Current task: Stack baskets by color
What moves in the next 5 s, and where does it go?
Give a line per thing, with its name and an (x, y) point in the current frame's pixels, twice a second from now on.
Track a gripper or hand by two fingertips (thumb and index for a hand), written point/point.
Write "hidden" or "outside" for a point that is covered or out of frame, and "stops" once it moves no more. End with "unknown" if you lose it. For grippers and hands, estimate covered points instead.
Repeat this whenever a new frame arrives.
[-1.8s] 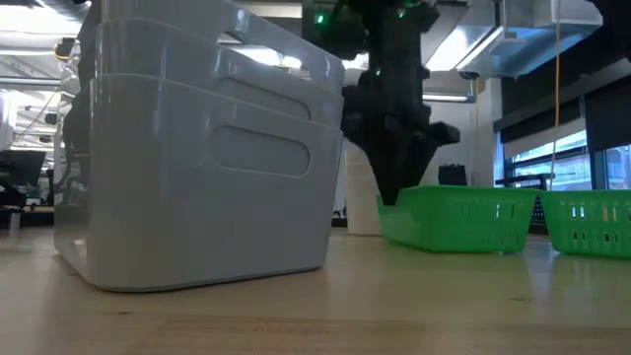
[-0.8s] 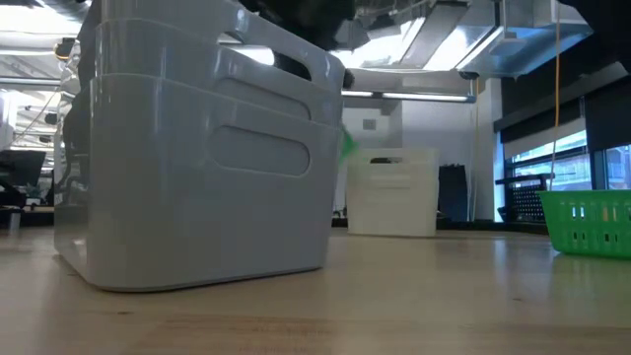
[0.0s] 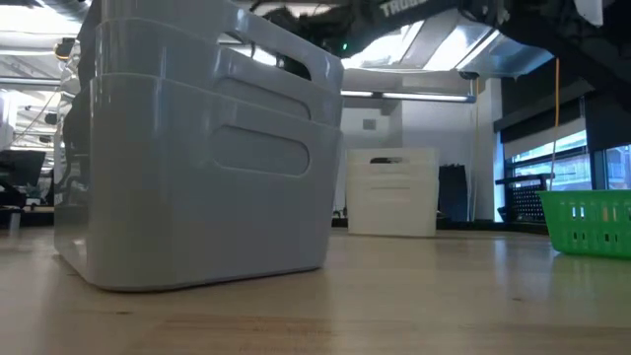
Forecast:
green plastic basket: (598, 224) (598, 224) (598, 224) (598, 224) (598, 224) (598, 224) (598, 224) (598, 224) (588, 214) (537, 163) (485, 112)
robot's left gripper: (142, 23)/(141, 20) (142, 24)/(141, 21) (142, 24)/(141, 21) (142, 24)/(141, 21) (137, 20)/(136, 17) (136, 5)/(134, 1) (141, 2)/outside outside outside stops
robot's right gripper: (232, 145)/(232, 145) (240, 165)/(240, 165) (252, 175)/(253, 176) (242, 162)/(248, 165) (285, 80)/(287, 84) (389, 17)/(388, 21) (584, 29)/(586, 37) (579, 128)/(581, 133) (609, 208)/(610, 211) (596, 234)/(597, 236) (528, 167)/(528, 167)

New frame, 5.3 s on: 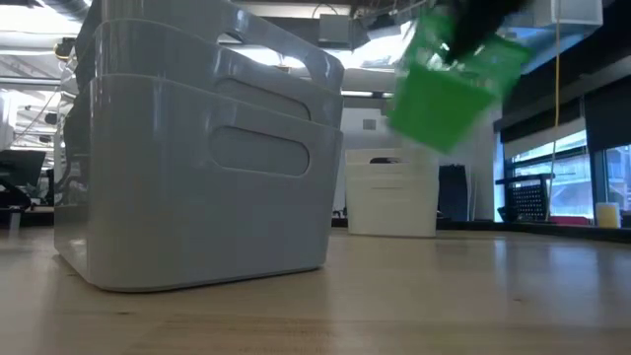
green plastic basket: (455, 82) (312, 33) (251, 87) hidden hidden hidden hidden hidden hidden hidden hidden
stack of white baskets: (392, 192) (392, 192) (392, 192) (392, 192) (395, 193) (399, 193) (403, 194) stops
hand on the right: outside outside outside outside outside outside (483, 216)/(490, 219) (527, 218)/(535, 221) outside outside outside
robot's right gripper: (453, 59)/(452, 60) (328, 42)/(328, 42) (275, 111)/(275, 111) (276, 168)/(276, 168) (283, 174)/(283, 174) (288, 177)/(288, 177) (308, 198)/(308, 198) (329, 208)/(329, 208) (317, 203)/(311, 199) (309, 182)/(303, 177) (310, 171)/(304, 166)

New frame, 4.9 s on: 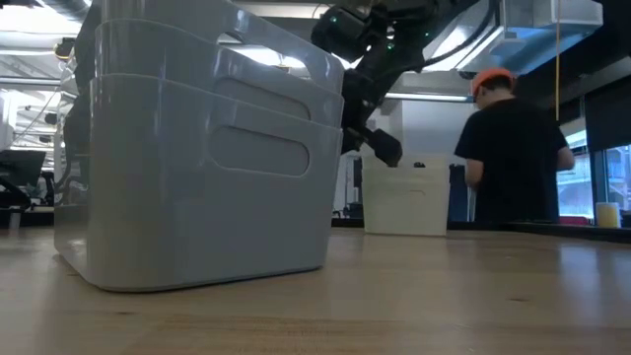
hand on the left: outside (454, 183)/(450, 186) (468, 178)/(463, 181) (488, 174)/(482, 177) (507, 170)/(501, 172) (499, 169)/(494, 175) (498, 170)/(494, 177) (515, 173)/(511, 177) (518, 177)/(514, 183) outside outside
robot's right gripper: (309, 170)/(303, 165) (312, 172)/(307, 168) (311, 171)/(307, 169) (312, 171)/(305, 164) (316, 150)/(310, 143) (301, 117)/(296, 114) (292, 92)/(289, 94) outside outside outside outside

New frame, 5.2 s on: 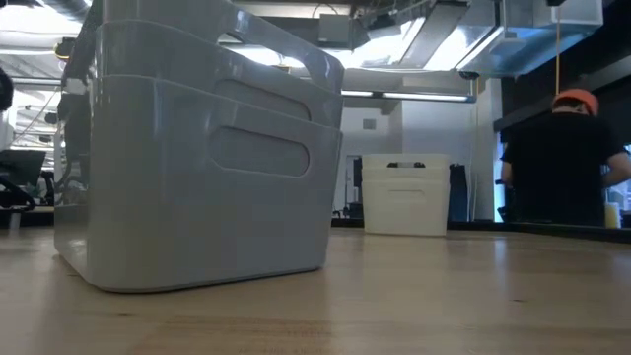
hand on the left: outside outside outside outside outside outside outside (535, 200)/(531, 207) (534, 202)/(529, 208) (546, 201)/(542, 208) (553, 203)/(549, 209)
robot's left gripper: outside outside outside outside (96, 62)/(96, 62) (133, 82)/(132, 82) (139, 88)/(139, 88) stops
robot's right gripper: outside outside outside (549, 27)/(549, 27) (533, 61)/(533, 61) stops

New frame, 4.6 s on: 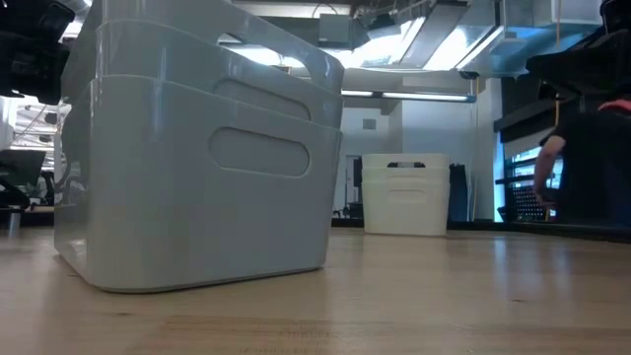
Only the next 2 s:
hand on the left: (548, 201)/(544, 208) (554, 203)/(550, 209) (550, 199)/(546, 206) (534, 206)/(530, 213) (524, 210)/(520, 217)

